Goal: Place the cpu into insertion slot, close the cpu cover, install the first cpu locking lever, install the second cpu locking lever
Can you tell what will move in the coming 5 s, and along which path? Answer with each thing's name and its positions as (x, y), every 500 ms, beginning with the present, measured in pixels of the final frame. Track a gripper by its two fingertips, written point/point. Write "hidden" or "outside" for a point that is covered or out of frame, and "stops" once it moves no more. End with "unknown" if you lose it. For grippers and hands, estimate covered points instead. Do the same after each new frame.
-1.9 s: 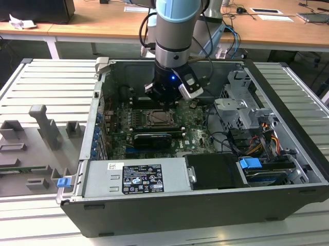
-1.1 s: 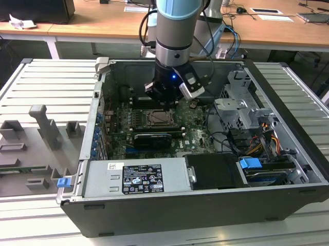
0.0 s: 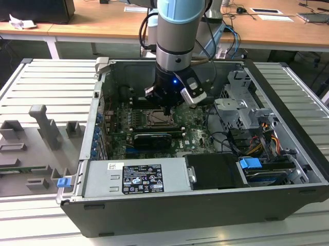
gripper: (167, 116)/(167, 116) (167, 115)/(167, 115) (167, 118)/(167, 118) (164, 120)/(164, 120) (162, 122)/(162, 122) (157, 122)/(157, 122) (156, 124)/(155, 124) (154, 124)/(154, 124) (153, 124)/(153, 124) stops

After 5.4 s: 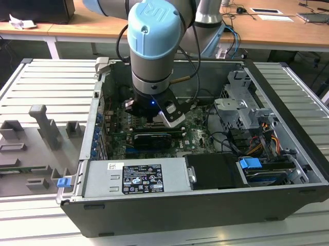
gripper: (150, 123)/(150, 123) (149, 120)/(149, 120) (149, 118)/(149, 118) (151, 115)/(151, 115) (158, 116)/(158, 116) (159, 119)/(158, 119) (159, 121)/(159, 121) (157, 122)/(157, 122) (153, 124)/(153, 124) (150, 127)/(149, 127) (149, 129)/(149, 129)

